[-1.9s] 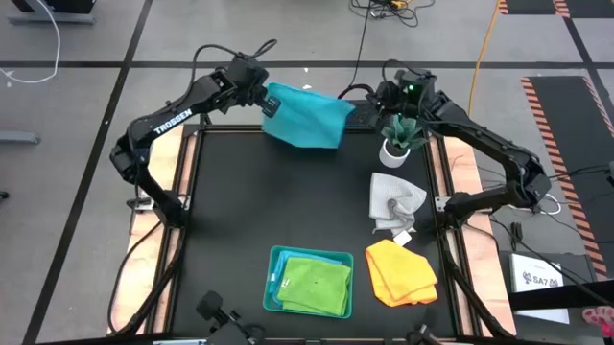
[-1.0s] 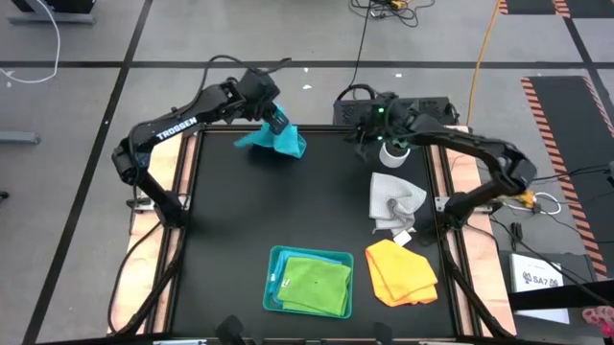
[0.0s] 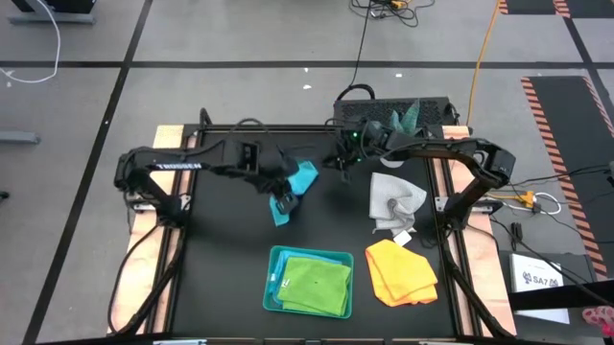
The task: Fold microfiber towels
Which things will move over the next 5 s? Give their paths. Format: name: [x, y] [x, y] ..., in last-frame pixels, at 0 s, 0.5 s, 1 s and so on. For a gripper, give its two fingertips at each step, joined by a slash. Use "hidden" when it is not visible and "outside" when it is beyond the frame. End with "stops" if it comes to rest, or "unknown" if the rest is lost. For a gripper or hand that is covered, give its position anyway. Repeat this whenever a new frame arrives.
turquoise microfiber towel: [292, 190] [292, 200] [290, 201] [290, 201] [291, 202] [291, 202] [291, 203] [289, 203] [292, 179] [300, 139] [308, 121]
robot's left gripper: [290, 190]/[290, 190] [282, 207]/[282, 207] [279, 212]/[279, 212] [278, 212]/[278, 212] [278, 211]/[278, 212] [281, 211]/[281, 211] [281, 211]/[281, 212] [278, 202]/[278, 202] [271, 163]/[271, 163] [281, 111]/[281, 111] [281, 95]/[281, 95]
robot's right gripper: [321, 164]/[321, 161] [309, 182]/[308, 179] [288, 183]/[287, 180] [290, 186]/[288, 176] [289, 199]/[286, 190] [285, 194]/[282, 184] [284, 201]/[280, 193] [293, 185]/[293, 184] [306, 153]/[306, 153] [330, 110]/[330, 110] [335, 89]/[335, 89]

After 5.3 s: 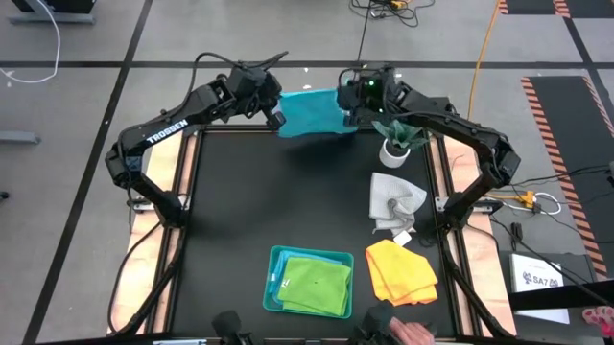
turquoise microfiber towel: [314, 112] [306, 144] [305, 165] [303, 186] [302, 189] [302, 191] [302, 191] [302, 191] [302, 191] [304, 190] [307, 189]
robot's left gripper: [280, 95]/[280, 95] [270, 122]/[270, 122] [263, 182]/[263, 182] [268, 198]/[268, 198] [264, 215]/[265, 219] [262, 208]/[267, 214] [265, 166]/[272, 169] [268, 172]/[268, 173] [261, 167]/[262, 167] [263, 166]/[263, 166] [263, 160]/[263, 160]
robot's right gripper: [339, 87]/[339, 87] [333, 138]/[333, 138] [324, 186]/[324, 186] [324, 215]/[325, 213] [318, 205]/[319, 199] [321, 193]/[322, 187] [327, 173]/[328, 173] [334, 167]/[334, 167] [321, 167]/[321, 167] [332, 164]/[332, 164] [338, 164]/[338, 164]

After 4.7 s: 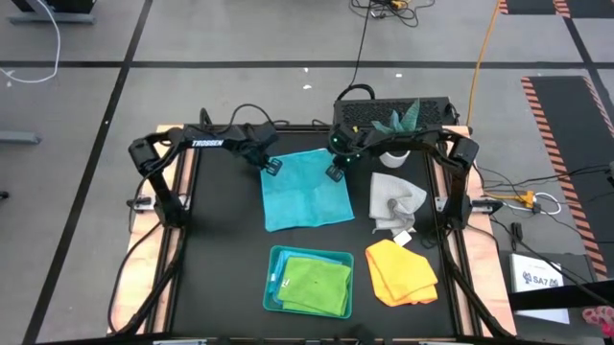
robot's left gripper: [262, 164]/[263, 164] [262, 159]/[262, 159] [271, 156]/[271, 156] [272, 154]/[272, 154] [273, 164]/[274, 164] [267, 156]/[267, 156] [268, 152]/[269, 152] [269, 149]/[271, 150] [269, 149]/[273, 151] [267, 150]/[270, 152] [261, 149]/[265, 151]
robot's right gripper: [335, 164]/[335, 164] [341, 167]/[341, 167] [339, 157]/[339, 157] [341, 157]/[341, 157] [341, 156]/[341, 156] [341, 157]/[341, 157] [339, 159]/[339, 159] [345, 154]/[346, 153] [340, 147]/[344, 144] stops

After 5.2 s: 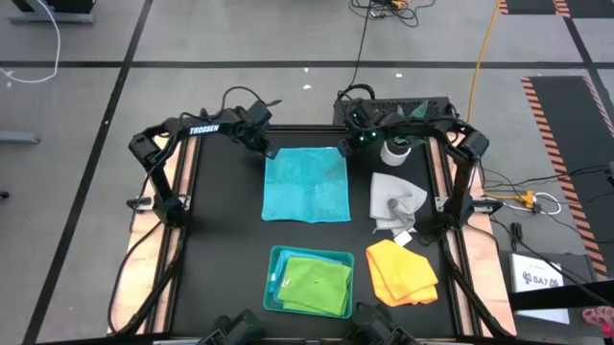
robot's left gripper: [263, 151]/[267, 153] [261, 149]/[265, 150] [264, 153]/[268, 154] [269, 146]/[273, 147] [269, 146]/[273, 147] [269, 145]/[273, 146] [272, 145]/[276, 146] [274, 145]/[274, 145] [270, 141]/[270, 141] [272, 143]/[272, 143] [266, 139]/[266, 139]
robot's right gripper: [341, 148]/[346, 146] [340, 150]/[344, 148] [340, 150]/[345, 148] [340, 151]/[345, 148] [340, 150]/[344, 148] [342, 150]/[342, 150] [342, 150]/[342, 150] [342, 150]/[342, 150] [342, 147]/[342, 147] [337, 156]/[337, 156] [336, 157]/[336, 157]

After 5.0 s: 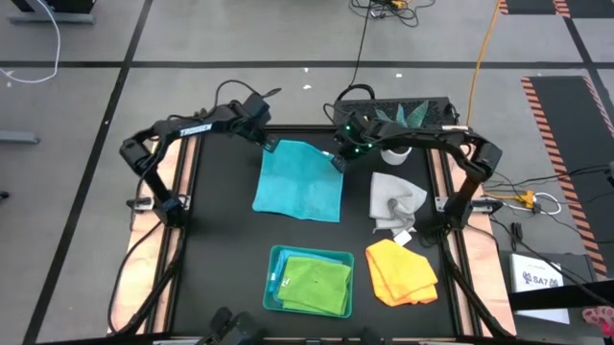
turquoise microfiber towel: [298, 181] [297, 190] [296, 196] [296, 200] stops
robot's left gripper: [266, 139]/[266, 139] [262, 152]/[262, 152] [257, 171]/[257, 171] [257, 190]/[257, 190] [251, 202]/[251, 202] [253, 203]/[256, 207] [250, 190]/[256, 197] [263, 176]/[269, 182] [262, 182]/[265, 184] [260, 188]/[260, 188] [260, 188]/[260, 188]
robot's right gripper: [336, 157]/[336, 157] [336, 176]/[336, 176] [333, 196]/[333, 196] [335, 213]/[335, 213] [336, 216]/[336, 216] [335, 217]/[337, 213] [337, 214]/[339, 207] [329, 200]/[330, 195] [332, 193]/[332, 193] stops

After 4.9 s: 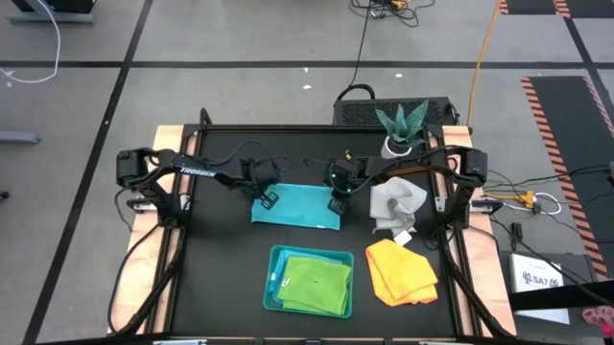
turquoise microfiber towel: [296, 206] [298, 196] [302, 188] [302, 188] [302, 188] [302, 188] [303, 188] [304, 189] stops
robot's left gripper: [260, 188]/[260, 189] [262, 180]/[262, 180] [263, 171]/[263, 171] [272, 171]/[272, 171] [270, 175]/[270, 175] [268, 182]/[268, 182] [269, 196]/[269, 196] [275, 208]/[275, 208] [279, 216]/[279, 216] [292, 211]/[292, 211] [296, 167]/[296, 167]
robot's right gripper: [332, 195]/[332, 195] [336, 182]/[336, 182] [339, 173]/[339, 173] [334, 166]/[334, 166] [329, 189]/[329, 189] [332, 202]/[332, 202] [334, 200]/[334, 200] [340, 190]/[340, 190] [342, 181]/[342, 181] [338, 174]/[338, 174] [344, 176]/[344, 176]

